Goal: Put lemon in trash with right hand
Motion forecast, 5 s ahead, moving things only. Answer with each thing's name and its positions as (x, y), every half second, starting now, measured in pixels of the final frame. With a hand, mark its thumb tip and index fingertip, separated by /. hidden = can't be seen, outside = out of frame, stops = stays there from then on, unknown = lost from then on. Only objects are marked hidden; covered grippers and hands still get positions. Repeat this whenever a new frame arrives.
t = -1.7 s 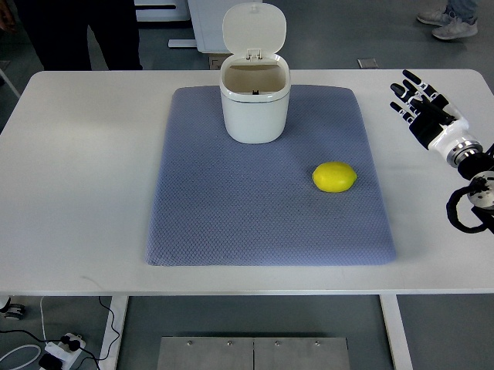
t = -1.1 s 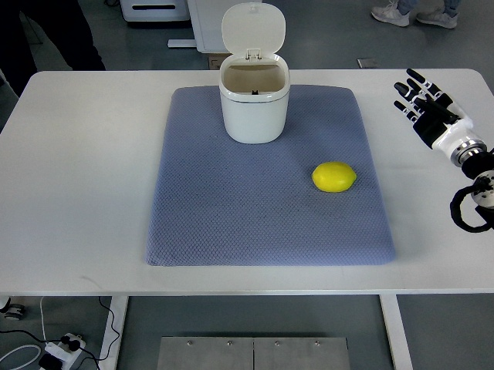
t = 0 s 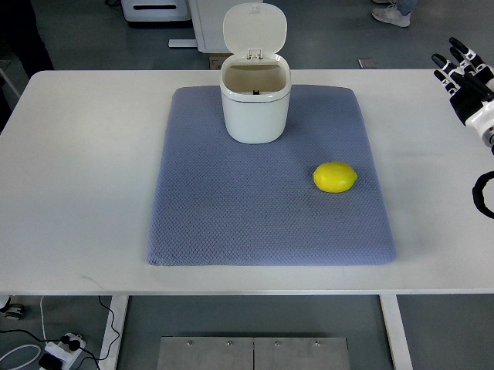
black and white robot hand: (452, 75)/(451, 39) (448, 89)/(452, 52) (445, 103)/(453, 66) (442, 117)/(455, 79) (423, 156)/(428, 112) (388, 182)/(388, 137) (361, 192)/(359, 148) (341, 197)/(338, 153) (332, 197)/(329, 154) (333, 194)/(330, 155) (332, 189)/(328, 156)

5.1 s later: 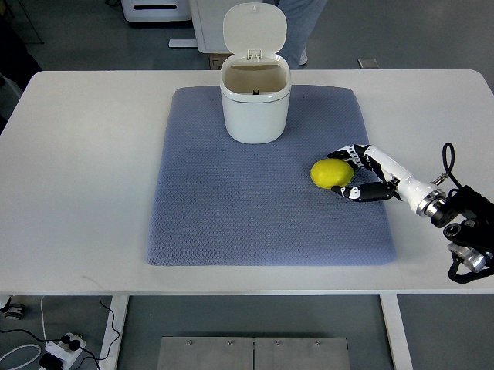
yellow lemon: (332, 173) (328, 171) (344, 159) (380, 122) (371, 93) (332, 77) (292, 60) (262, 56) hidden hidden hidden
black and white robot hand: (332, 188)/(328, 156) (327, 185)/(325, 153) (342, 173)/(341, 141) (378, 135)/(379, 104) (369, 106)/(370, 74) (329, 90)/(330, 57) (290, 73)/(290, 40) (258, 69)/(260, 37) (255, 76)/(257, 38) (253, 83)/(254, 39) (277, 90)/(274, 46)

